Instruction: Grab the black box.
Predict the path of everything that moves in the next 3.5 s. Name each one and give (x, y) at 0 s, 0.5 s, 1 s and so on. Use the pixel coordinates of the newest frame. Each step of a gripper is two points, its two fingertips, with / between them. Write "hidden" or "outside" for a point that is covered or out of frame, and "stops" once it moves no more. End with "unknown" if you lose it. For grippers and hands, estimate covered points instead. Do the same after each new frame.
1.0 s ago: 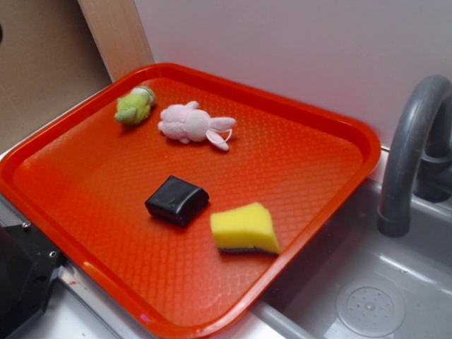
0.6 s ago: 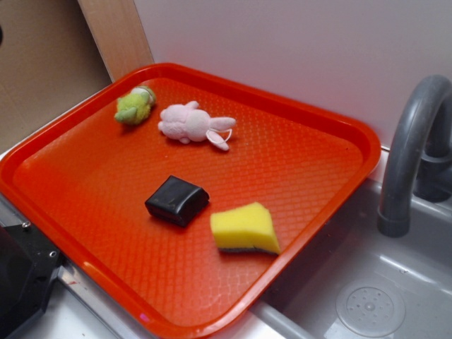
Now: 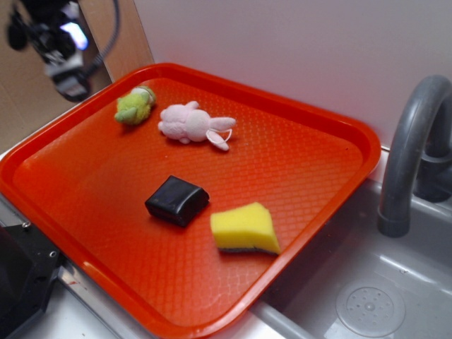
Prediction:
black box: (177, 201) (177, 201) (177, 201) (177, 201) (178, 201) (170, 190) (127, 140) (58, 71)
robot's right gripper: (76, 45)/(82, 81) (168, 117)/(144, 164) (161, 122)/(127, 167) (162, 121)/(128, 167) (218, 186)/(180, 226) (212, 201)/(180, 232) (157, 137)/(134, 165) (83, 63)/(73, 87)

